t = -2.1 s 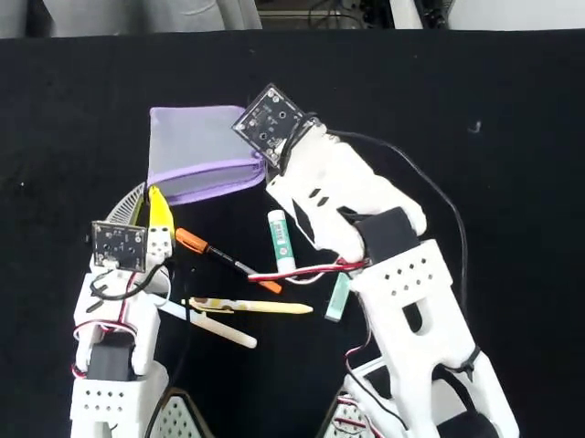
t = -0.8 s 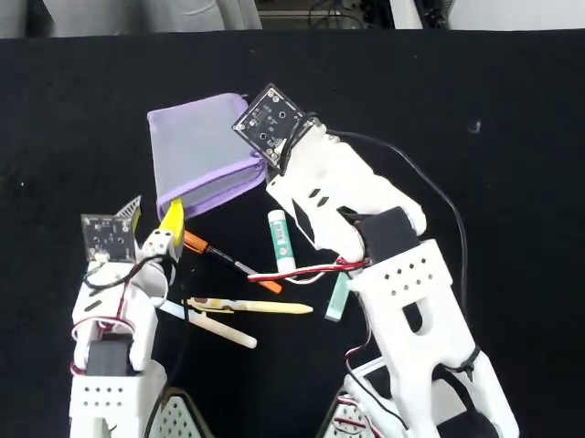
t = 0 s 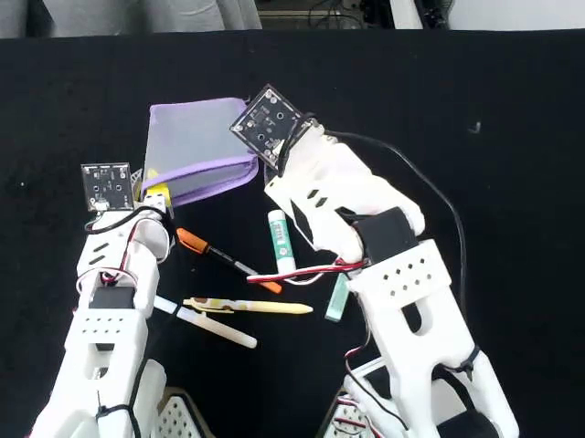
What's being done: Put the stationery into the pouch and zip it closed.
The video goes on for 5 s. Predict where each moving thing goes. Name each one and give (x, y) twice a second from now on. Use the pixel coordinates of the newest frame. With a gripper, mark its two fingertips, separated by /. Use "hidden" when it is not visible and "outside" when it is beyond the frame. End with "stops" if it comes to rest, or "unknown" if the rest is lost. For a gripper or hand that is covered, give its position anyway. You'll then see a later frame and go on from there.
purple mesh zip pouch: (201, 151) (210, 151) (137, 141) (64, 131) (5, 123) (19, 120) (89, 111) (176, 117) (229, 123) stops
orange and black marker: (228, 260) (228, 260) (228, 260) (228, 260) (228, 260) hidden (264, 192) (310, 106) (309, 57) (256, 68) (237, 85)
left gripper: (144, 169)/(152, 170) (154, 152)/(161, 155) outside outside outside outside (39, 125)/(46, 129) (124, 120)/(130, 126) (176, 118)/(182, 126) stops
right gripper: (260, 159)/(273, 146) (262, 169)/(318, 108) (242, 201)/(285, 151) (222, 233)/(252, 194) (205, 256)/(222, 229) (212, 241)/(220, 233) (244, 179)/(254, 171) (294, 92)/(311, 87) (294, 42)/(319, 34) (241, 52)/(270, 37) (224, 68)/(250, 55)

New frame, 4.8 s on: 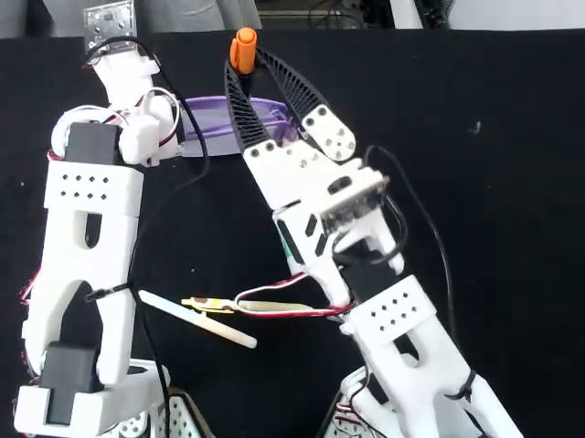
purple mesh zip pouch: (230, 127) (229, 126) (217, 123) (187, 117) (99, 102) (43, 101) (30, 102) (30, 102) (73, 108) (141, 113) (209, 118)
orange and black marker: (242, 80) (230, 92) (222, 99) hidden hidden hidden hidden hidden hidden hidden hidden
yellow patterned pen: (247, 306) (247, 306) (247, 306) (247, 306) (247, 306) (247, 306) (247, 303) (249, 299) (258, 254) (269, 160) (280, 66)
left gripper: (177, 121)/(183, 129) (177, 121)/(183, 129) (166, 120)/(172, 127) (137, 117)/(144, 124) (47, 115)/(54, 122) outside outside outside (23, 119)/(30, 125) (89, 117)/(96, 123) (156, 114)/(161, 122)
right gripper: (229, 62)/(256, 48) (217, 76)/(241, 64) (220, 86)/(253, 65) (246, 91)/(304, 43) (216, 203)/(261, 146) (221, 285)/(248, 241) (225, 307)/(238, 281) (225, 297)/(230, 287) (233, 245)/(240, 235) (246, 145)/(260, 135) (259, 45)/(280, 35)

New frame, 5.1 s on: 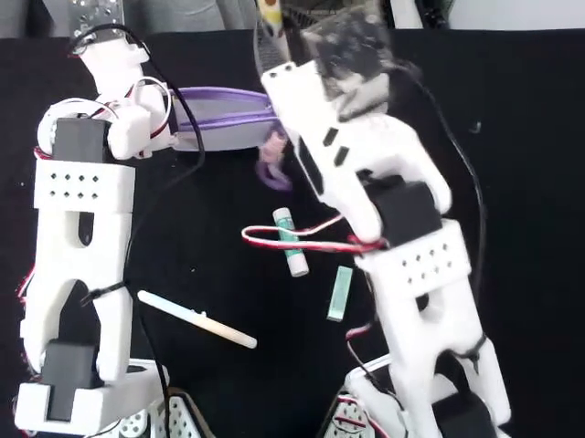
purple mesh zip pouch: (222, 120) (222, 120) (222, 121) (183, 113) (108, 105) (67, 106) (52, 110) (37, 113) (36, 113) (87, 116) (184, 130)
yellow patterned pen: (282, 47) (252, 72) (221, 96) hidden hidden hidden hidden hidden hidden hidden hidden
pastel blue and peach pen: (197, 319) (197, 319) (197, 319) (197, 319) (197, 319) hidden hidden hidden (232, 262) (265, 170) (271, 93)
left gripper: (169, 114)/(175, 121) (169, 114)/(174, 121) (168, 114)/(174, 121) (129, 111)/(135, 118) (56, 110)/(63, 118) outside outside outside outside (33, 115)/(40, 122) (128, 113)/(135, 121)
right gripper: (261, 25)/(284, 16) (235, 56)/(257, 44) (209, 88)/(229, 73) (201, 92)/(249, 53) (190, 172)/(240, 103) (180, 249)/(212, 183) (179, 280)/(199, 239) (178, 311)/(186, 295) (205, 269)/(212, 259) (250, 161)/(261, 151) (254, 82)/(273, 67)

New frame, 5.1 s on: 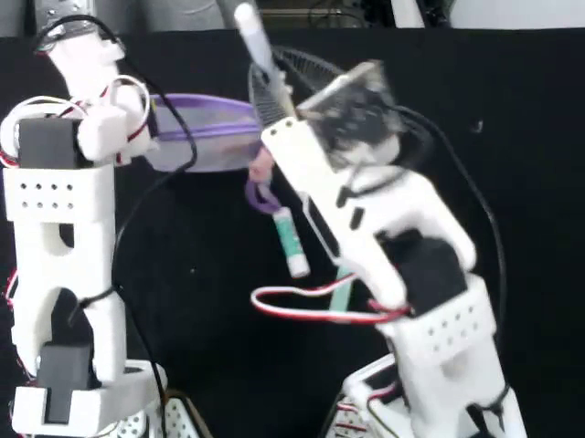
purple mesh zip pouch: (203, 133) (232, 139) (232, 139) (210, 136) (140, 122) (97, 119) (80, 118) (80, 118) (83, 117) (87, 117) (91, 116)
orange and black marker: (210, 152) hidden hidden hidden (143, 138) (102, 133) (86, 131) (86, 131) (88, 131) (92, 130) (95, 130)
pastel blue and peach pen: (272, 78) (249, 82) (228, 125) hidden hidden hidden hidden hidden hidden hidden hidden
left gripper: (147, 113)/(154, 120) (172, 115)/(178, 121) (172, 115)/(178, 121) (154, 115)/(161, 121) (82, 113)/(89, 120) (42, 115)/(50, 121) (27, 115)/(34, 121) (27, 115)/(34, 121) (29, 114)/(36, 121) (33, 113)/(41, 119) (37, 111)/(45, 118)
right gripper: (255, 66)/(275, 50) (236, 78)/(266, 67) (218, 120)/(239, 107) (211, 125)/(267, 86) (231, 121)/(284, 85) (255, 194)/(297, 165) (269, 228)/(304, 209) (278, 229)/(305, 222) (284, 227)/(305, 228) (286, 229)/(307, 231) (288, 230)/(308, 234)

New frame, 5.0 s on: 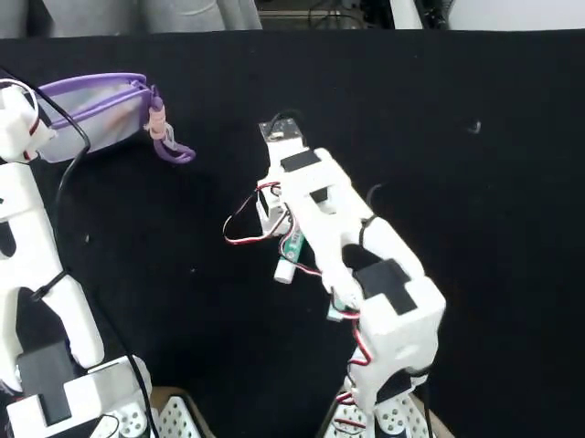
purple mesh zip pouch: (91, 116) (102, 114) (154, 128) (189, 144) (207, 153) stops
orange and black marker: (95, 130) (105, 129) (156, 145) (190, 162) (207, 171) (207, 171) (207, 171) (207, 171) hidden hidden hidden
green and white glue stick: (292, 249) (284, 240) (291, 178) (288, 115) (280, 64) (284, 75) (285, 97) (277, 117) (248, 113) (217, 98) (222, 119)
left gripper: (37, 111)/(45, 118) (48, 108)/(55, 115) (96, 114)/(103, 120) (131, 122)/(138, 128) (150, 127)/(156, 133) stops
right gripper: (288, 230)/(308, 234) (275, 221)/(296, 220) (282, 155)/(303, 154) (279, 92)/(304, 92) (269, 46)/(299, 44) (271, 48)/(308, 46) (272, 64)/(312, 61) (265, 86)/(302, 82) (235, 93)/(273, 82) (201, 89)/(241, 73) (201, 112)/(260, 85)

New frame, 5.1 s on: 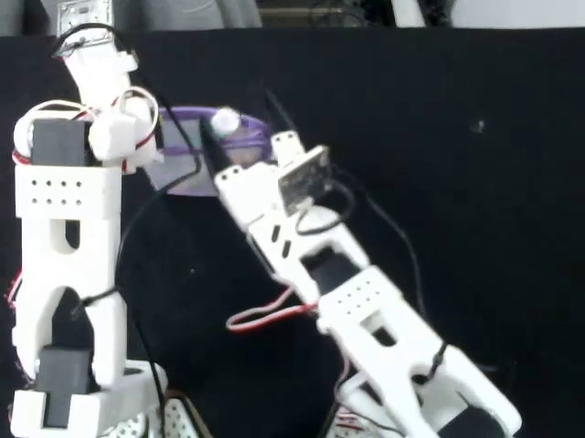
purple mesh zip pouch: (207, 151) (188, 148) (178, 144) (168, 141) (165, 140) (165, 140) (165, 140) (179, 140) (189, 139) stops
orange and black marker: hidden (194, 165) (183, 161) (172, 158) (168, 156) (168, 156) (168, 156) (180, 156) (190, 155) stops
green and white glue stick: (224, 125) (178, 146) (167, 143) (155, 140) (151, 139) (151, 139) (151, 139) (163, 139) (172, 137) stops
mint green eraser: hidden hidden hidden (339, 294) (339, 294) (341, 291) (336, 283) (331, 209) (306, 137) (292, 118) (279, 113)
left gripper: (154, 126)/(160, 132) (132, 121)/(138, 128) (122, 121)/(128, 127) (112, 120)/(118, 126) (108, 120)/(114, 126) (108, 120)/(114, 126) (108, 120)/(114, 126) (124, 121)/(131, 128) (135, 122)/(141, 129) stops
right gripper: (202, 119)/(266, 89) (257, 119)/(334, 71) (285, 189)/(347, 154) (314, 259)/(360, 237) (325, 291)/(362, 276) (329, 286)/(350, 282) (324, 276)/(345, 270) (318, 201)/(339, 194) (288, 132)/(315, 121) (271, 114)/(301, 100) (259, 109)/(290, 93)

